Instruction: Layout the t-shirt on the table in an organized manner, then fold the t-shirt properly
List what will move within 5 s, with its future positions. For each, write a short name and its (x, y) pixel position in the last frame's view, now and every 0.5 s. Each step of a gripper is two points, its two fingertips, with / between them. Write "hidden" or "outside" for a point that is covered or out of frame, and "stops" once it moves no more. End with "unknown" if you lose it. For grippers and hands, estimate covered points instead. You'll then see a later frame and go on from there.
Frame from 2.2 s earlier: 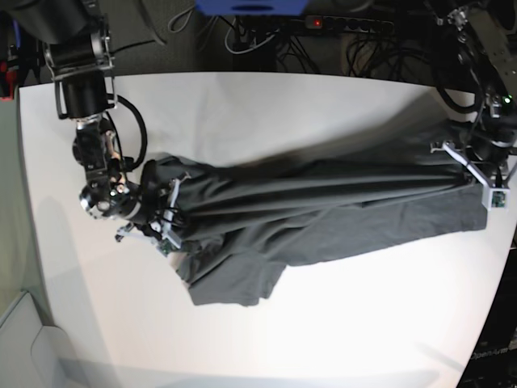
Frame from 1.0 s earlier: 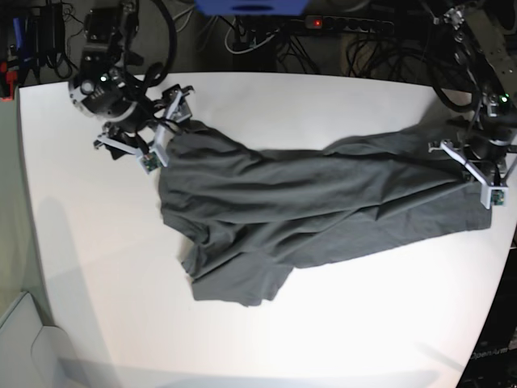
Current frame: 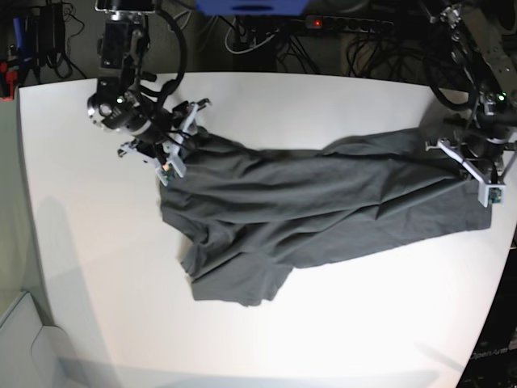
dark grey t-shirt: (304, 205) (315, 213) (319, 210) (323, 207) (333, 191) (337, 190) (338, 185) (339, 184) (338, 184) (338, 184) (334, 182)
robot's left gripper: (466, 174)/(463, 174) (471, 186)/(468, 186) (507, 208)/(505, 209) (465, 161)/(462, 160) (452, 120)/(450, 118) (487, 144)/(484, 143) (476, 134)/(473, 133) (499, 152)/(461, 136) (501, 157)/(462, 140) (510, 154)/(470, 140) (510, 154)/(471, 140)
robot's right gripper: (201, 144)/(184, 152) (165, 195)/(162, 197) (140, 221)/(137, 222) (146, 193)/(143, 195) (129, 154)/(127, 157) (153, 217)/(150, 219) (180, 202)/(178, 204) (162, 194)/(137, 213) (191, 157)/(166, 175) (200, 150)/(177, 166) (185, 162)/(184, 163)

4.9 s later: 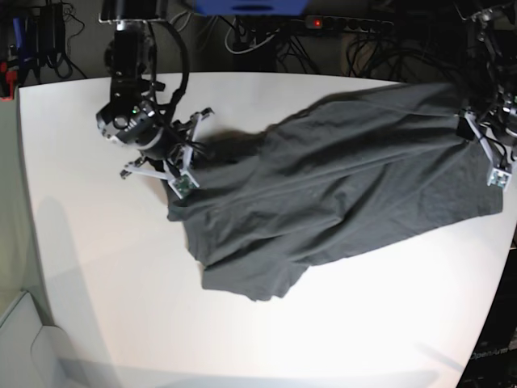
dark grey t-shirt: (338, 184) (319, 171) (309, 164) (309, 164) (310, 164) (310, 164) (307, 166) (300, 171) (291, 174) stops
robot's left gripper: (510, 154)/(471, 140) (514, 179)/(474, 166) (474, 181)/(438, 169) (462, 175)/(435, 167) (441, 188)/(439, 187) (443, 210)/(442, 209) (470, 199)/(442, 187) (499, 188)/(471, 180) (484, 182)/(457, 175) outside/(496, 183) outside/(504, 154)
robot's right gripper: (192, 164)/(190, 165) (173, 110)/(172, 111) (154, 70)/(152, 71) (128, 66)/(126, 68) (108, 113)/(106, 115) (196, 213)/(193, 214) (235, 211)/(233, 212) (175, 228)/(173, 229) (145, 235)/(143, 236) (219, 271)/(217, 273) (211, 259)/(209, 260)

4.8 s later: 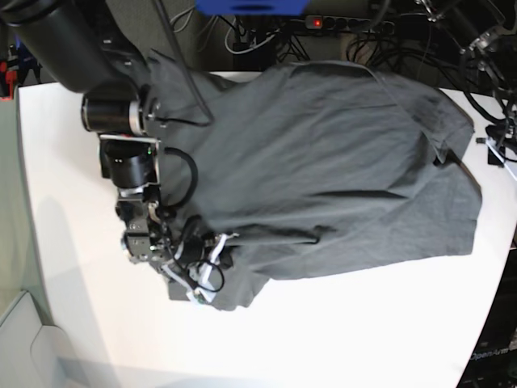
dark grey t-shirt: (291, 174) (283, 175) (246, 187) (232, 192) (232, 192) (234, 190) (238, 188) (242, 186) (250, 180) stops
robot's left gripper: outside/(503, 161) outside/(503, 156) outside/(497, 158) (489, 157)/(458, 155) (412, 194)/(366, 186) (396, 190)/(350, 183) (381, 186)/(374, 185) (394, 182)/(392, 181) (411, 151)/(409, 151) (412, 147)/(410, 147) (428, 136)/(418, 136)
robot's right gripper: (231, 265)/(229, 266) (165, 262)/(163, 262) (106, 263)/(103, 263) (175, 271)/(173, 271) (182, 233)/(179, 234) (177, 232)/(175, 233) (177, 232)/(175, 233) (175, 229)/(173, 230) (255, 197)/(253, 199) (299, 192)/(297, 194) (277, 211)/(275, 212)

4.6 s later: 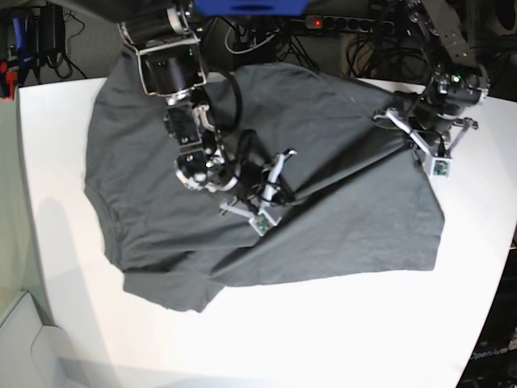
dark grey t-shirt: (253, 179) (254, 182) (254, 184) (254, 185) (254, 185) (254, 186) (243, 193) (231, 198) stops
robot's left gripper: (411, 144)/(409, 144) (446, 134)/(421, 133) (450, 91)/(444, 91) (474, 51)/(474, 51) (419, 133)/(419, 133) (397, 128)/(397, 128) (421, 94)/(421, 94) (451, 99)/(450, 99) (450, 226)/(450, 226) (379, 243)/(378, 243) (388, 254)/(387, 254)
robot's right gripper: (289, 199)/(287, 201) (277, 211)/(275, 212) (273, 218)/(271, 219) (267, 220)/(265, 221) (268, 220)/(266, 221) (263, 220)/(261, 221) (229, 234)/(227, 235) (209, 232)/(207, 233) (279, 192)/(277, 194) (319, 151)/(317, 153) (314, 128)/(312, 130)

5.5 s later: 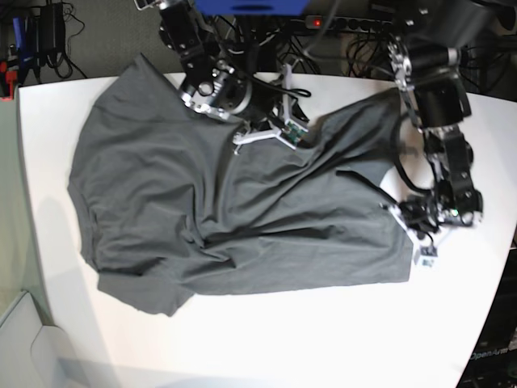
dark grey t-shirt: (229, 197) (229, 199) (229, 200) (229, 200) (229, 200) (244, 189) (267, 176) (269, 179) (278, 192) (282, 198) (280, 200)
robot's left gripper: (408, 225)/(408, 225) (380, 236)/(380, 236) (410, 278)/(410, 278) (410, 239)/(409, 239) (392, 159)/(392, 159) (433, 115)/(433, 115) (458, 119)/(458, 119) (439, 191)/(439, 191) (438, 217)/(438, 217) (443, 221)/(443, 221) (445, 222)/(445, 222)
robot's right gripper: (306, 121)/(304, 123) (299, 117)/(298, 120) (288, 96)/(286, 98) (286, 102)/(284, 105) (272, 123)/(270, 126) (248, 140)/(246, 142) (208, 161)/(206, 163) (192, 178)/(190, 180) (189, 222)/(188, 224) (161, 244)/(159, 245) (174, 153)/(154, 167)

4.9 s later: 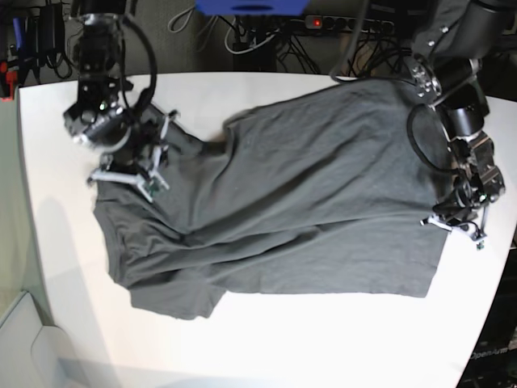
robot's right gripper: (164, 168)/(149, 180) (182, 125)/(161, 141) (181, 107)/(159, 123) (167, 116)/(154, 124) (133, 137)/(131, 138) (162, 188)/(160, 190) (167, 189)/(153, 214) (138, 176)/(120, 201) (150, 165)/(131, 189) (150, 171)/(135, 191) (153, 175)/(149, 181)

